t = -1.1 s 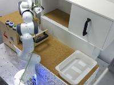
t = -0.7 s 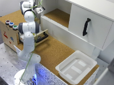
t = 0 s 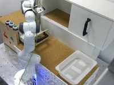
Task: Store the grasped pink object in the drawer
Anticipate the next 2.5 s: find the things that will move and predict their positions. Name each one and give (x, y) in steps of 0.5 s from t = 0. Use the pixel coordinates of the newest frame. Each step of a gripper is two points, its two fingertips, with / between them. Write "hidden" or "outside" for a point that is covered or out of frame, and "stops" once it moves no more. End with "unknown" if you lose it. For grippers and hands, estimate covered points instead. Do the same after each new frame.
pink block: hidden hidden (33, 20) hidden hidden (37, 30)
gripper: (33, 16)/(31, 18) (33, 16)/(31, 17) (34, 16)/(32, 17) (36, 21)/(34, 21) (37, 25)/(35, 26) (39, 28)/(37, 28)

